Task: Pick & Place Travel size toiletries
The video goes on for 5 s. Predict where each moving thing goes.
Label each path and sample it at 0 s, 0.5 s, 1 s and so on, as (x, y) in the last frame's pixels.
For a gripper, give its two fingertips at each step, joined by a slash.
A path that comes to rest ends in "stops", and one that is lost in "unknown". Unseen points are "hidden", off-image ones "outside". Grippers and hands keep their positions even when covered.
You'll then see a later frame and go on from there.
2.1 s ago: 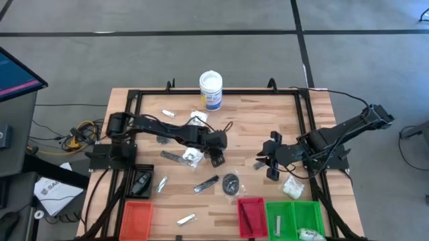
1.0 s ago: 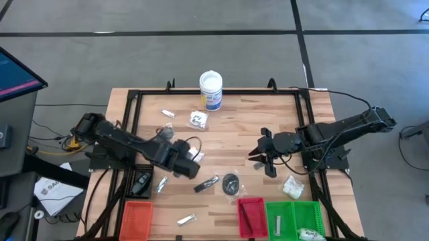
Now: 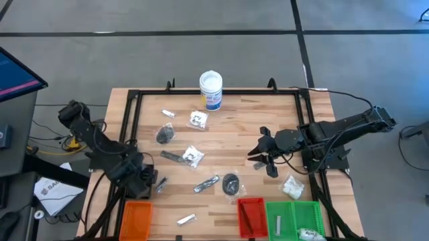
robot's left gripper: (138, 174)/(147, 175) (141, 178)/(150, 179) (140, 178)/(149, 180) (138, 181)/(150, 183) (138, 181)/(150, 183) (136, 182)/(149, 184) (144, 182)/(147, 182) (147, 180)/(147, 180) (148, 180)/(148, 180) (158, 171)/(158, 171) (166, 162)/(166, 162)

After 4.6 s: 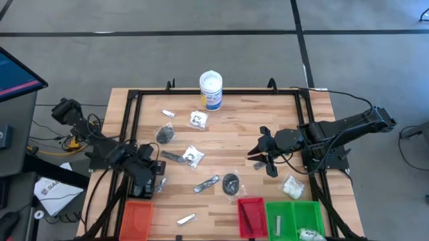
black round item in clear wrapper: (165, 134) (165, 134) (165, 134) (165, 134) (165, 134) (165, 134) (165, 134) (170, 135) (179, 139) (183, 140) (187, 142)
robot's left gripper: (160, 169)/(160, 169) (167, 160)/(167, 160) (171, 145)/(171, 145) (167, 131)/(167, 131) (158, 129)/(160, 129) (153, 133)/(163, 133) (154, 136)/(165, 134) (159, 134)/(169, 132) (171, 132)/(180, 131) (173, 138)/(181, 136) (181, 146)/(185, 146)
robot's right gripper: (248, 158)/(247, 155) (247, 157)/(247, 154) (239, 138)/(240, 136) (238, 123)/(239, 122) (229, 122)/(230, 120) (221, 127)/(221, 125) (220, 124)/(221, 123) (220, 125)/(221, 123) (220, 126)/(220, 124) (217, 135)/(218, 134) (218, 132)/(220, 131)

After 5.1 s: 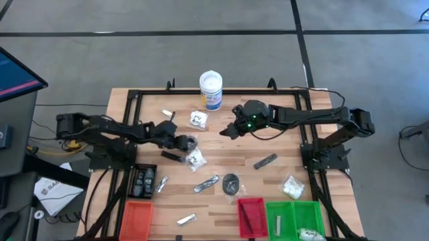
black round item in clear wrapper: (188, 143) (189, 143) (190, 144) (193, 144) (197, 144) (201, 143) (205, 143) (209, 142) stops
robot's left gripper: (184, 146)/(187, 146) (188, 141)/(190, 140) (177, 140)/(180, 139) (178, 142)/(185, 141) (187, 142)/(193, 141) (195, 145)/(199, 143) (197, 143)/(201, 141) (202, 139)/(204, 138) (203, 139)/(206, 137) (197, 144)/(200, 143) (195, 145)/(199, 143)
robot's right gripper: (220, 133)/(221, 132) (222, 129)/(224, 129) (215, 139)/(219, 139) (211, 140)/(217, 138) (211, 141)/(217, 140) (211, 142)/(217, 142) (211, 143)/(217, 142) (211, 142)/(217, 142) (218, 147)/(220, 147) (225, 143)/(225, 144) (221, 146)/(221, 146)

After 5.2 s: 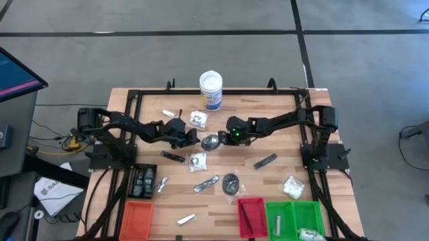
black round item in clear wrapper: (210, 143) (211, 143) (211, 143) (210, 145) (211, 147) (212, 149) (212, 151) (212, 151) (204, 149) (187, 151) (177, 177)
robot's left gripper: (196, 143)/(200, 141) (195, 143)/(200, 141) (204, 143)/(209, 142) (206, 146)/(210, 145) (211, 144)/(214, 143) (211, 145)/(214, 144) (212, 145)/(214, 144) (213, 144)/(213, 144) (207, 140)/(208, 140) (184, 141)/(184, 141) (178, 171)/(178, 171)

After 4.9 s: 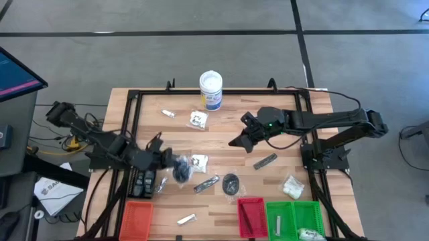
black round item in clear wrapper: (182, 170) (161, 205) (153, 224) (135, 228) (132, 222) hidden hidden hidden hidden hidden hidden
robot's left gripper: (180, 163)/(180, 163) (163, 197)/(163, 197) (158, 219)/(158, 219) (134, 219)/(134, 219) (132, 213)/(132, 213) (132, 209)/(132, 209) (131, 208)/(132, 208) (132, 209)/(133, 209) (129, 208)/(136, 211) (133, 204)/(142, 207) (146, 202)/(148, 203)
robot's right gripper: (229, 144)/(229, 144) (230, 149)/(230, 149) (230, 153)/(230, 153) stops

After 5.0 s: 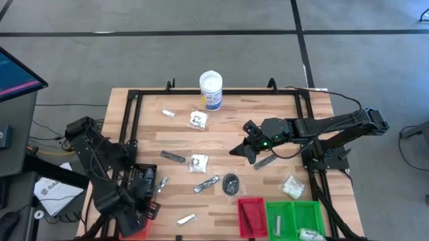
robot's left gripper: (146, 202)/(148, 203) (165, 195)/(165, 195) (181, 189)/(181, 189) (190, 174)/(190, 174) (194, 161)/(194, 161) (188, 150)/(188, 150) (188, 129)/(188, 129) (188, 113)/(193, 114) (187, 120)/(195, 119) (187, 123)/(195, 121) (192, 125)/(199, 123)
robot's right gripper: (230, 153)/(230, 153) (230, 154)/(230, 154) (231, 158)/(231, 158) (236, 168)/(236, 168) (241, 173)/(241, 173) (239, 168)/(239, 168) (236, 155)/(236, 155) (233, 145)/(233, 145) (233, 143)/(233, 143) stops

